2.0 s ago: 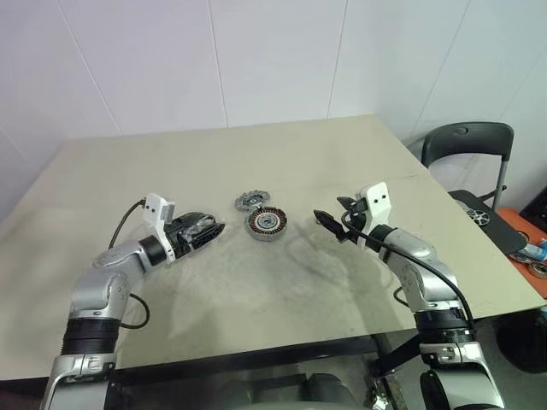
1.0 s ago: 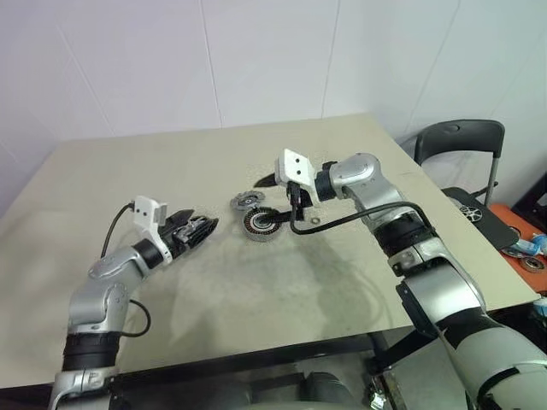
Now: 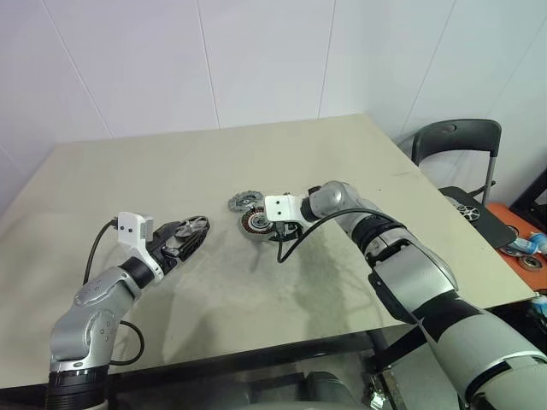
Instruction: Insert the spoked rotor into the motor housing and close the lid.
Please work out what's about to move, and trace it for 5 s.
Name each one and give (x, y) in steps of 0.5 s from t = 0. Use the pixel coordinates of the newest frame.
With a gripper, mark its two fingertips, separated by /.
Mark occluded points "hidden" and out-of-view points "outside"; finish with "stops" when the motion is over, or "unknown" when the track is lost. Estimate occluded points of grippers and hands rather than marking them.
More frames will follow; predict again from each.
motor housing with copper coils: (260, 224) (258, 224) (259, 227) (270, 239) (280, 247) stops
grey metal lid: (246, 202) (245, 202) (262, 201) (267, 214) (274, 218) stops
left gripper: (209, 224)/(182, 222) (211, 227)/(183, 223) (214, 228)/(187, 221) (218, 227)/(192, 219) (218, 226)/(193, 219) (218, 223)/(194, 216) (219, 221)/(194, 214) (220, 221)/(195, 214) (223, 222)/(199, 214) stops
right gripper: (268, 239)/(266, 209) (270, 243)/(268, 211) (264, 243)/(268, 213) (276, 250)/(278, 223) (290, 242)/(294, 216) (294, 216)/(302, 194) (297, 191)/(309, 172) (302, 219)/(316, 204) (296, 227)/(309, 216) (301, 222)/(318, 214) (297, 225)/(307, 215)

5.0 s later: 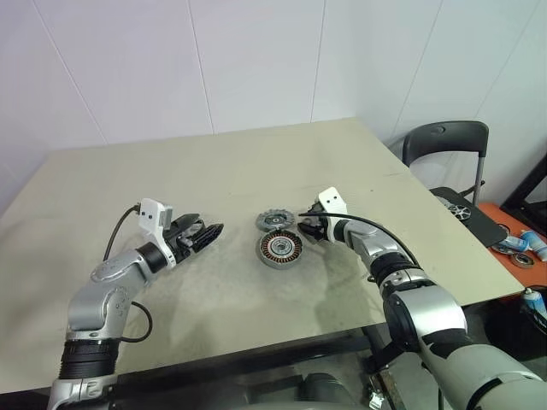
small metal ring: (308, 220) hidden hidden hidden hidden hidden (282, 245) stops
right gripper: (297, 225)/(307, 215) (299, 225)/(308, 218) (300, 224)/(306, 220) (299, 221)/(304, 217) (299, 217)/(302, 211) (277, 240)/(280, 235) (279, 245)/(284, 240) stops

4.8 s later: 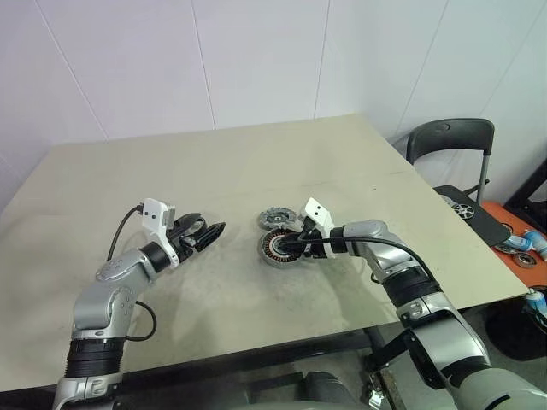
right gripper: (279, 247)/(283, 237) (279, 249)/(284, 236) (278, 240)/(282, 232) (276, 242)/(278, 238) (276, 240)/(279, 237) (278, 238)/(281, 235) (277, 241)/(279, 238) (276, 244)/(278, 241) (273, 247)/(275, 243) (270, 234)/(273, 230) (270, 235)/(272, 232)

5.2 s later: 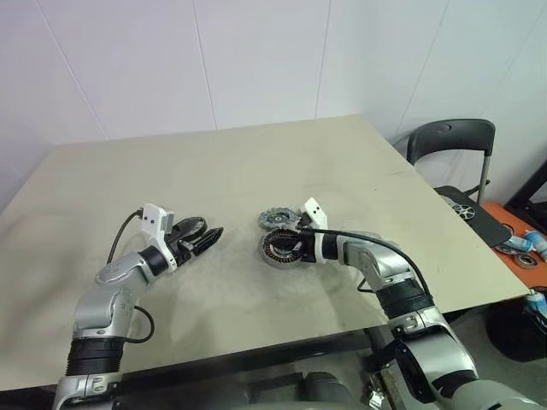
left gripper: (224, 227)/(201, 218) (225, 227)/(202, 217) (225, 227)/(202, 217) (229, 222)/(205, 213) (233, 218)/(208, 208) (233, 217)/(208, 208) (221, 222)/(195, 213) (196, 234)/(171, 229) (188, 244)/(171, 242) (197, 232)/(192, 228) (197, 223)/(193, 220)
right gripper: (269, 243)/(272, 240) (271, 243)/(274, 240) (274, 243)/(276, 240) (274, 242)/(277, 239) (276, 241)/(279, 237) (276, 237)/(279, 234) (272, 227)/(274, 224) (270, 221)/(272, 218) (270, 227)/(272, 224) (273, 228)/(275, 225) (277, 231)/(278, 227)

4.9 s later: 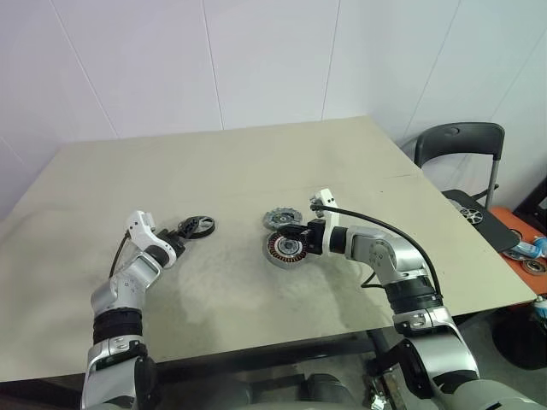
spoked rotor: (197, 228) (199, 227) (198, 226) (200, 212) (233, 204) (270, 224) (282, 237) (286, 240) stops
left gripper: (198, 223)/(194, 220) (194, 225)/(191, 221) (192, 226)/(189, 223) (194, 214)/(190, 210) (222, 205)/(221, 201) (259, 224)/(257, 220) (271, 235)/(269, 231) (275, 238)/(273, 233) stops
right gripper: (277, 231)/(279, 227) (275, 231)/(277, 227) (275, 231)/(277, 228) (276, 231)/(278, 228) (297, 217)/(299, 213) (315, 203)/(317, 200) (317, 204)/(318, 201) (316, 206)/(317, 203) (316, 208)/(318, 206) (314, 212)/(316, 210) (314, 214)/(315, 211)

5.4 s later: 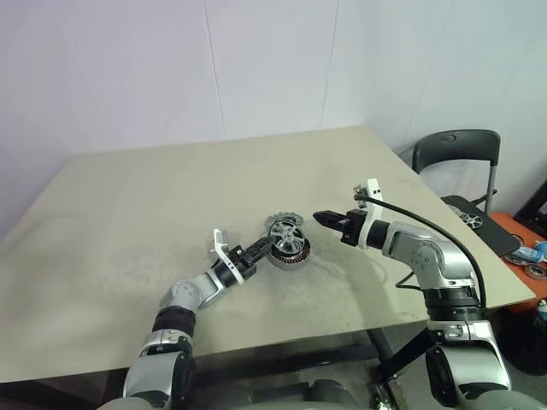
left gripper: (275, 240)/(273, 236) (272, 243)/(270, 239) (270, 243)/(269, 239) (276, 239)/(274, 234) (280, 238)/(279, 233) (279, 239)/(277, 235) (278, 243)/(277, 238) (241, 218)/(240, 215) (219, 206)/(218, 202) (223, 214)/(222, 211) (225, 220)/(224, 216)
right gripper: (313, 215)/(315, 213) (312, 218)/(313, 216) (308, 222)/(310, 220) (306, 225)/(308, 223) (306, 226)/(308, 223) (307, 225)/(309, 223) (307, 225)/(309, 223) (304, 227)/(306, 223) (302, 231)/(301, 224) (302, 238)/(294, 226) (302, 243)/(291, 226)

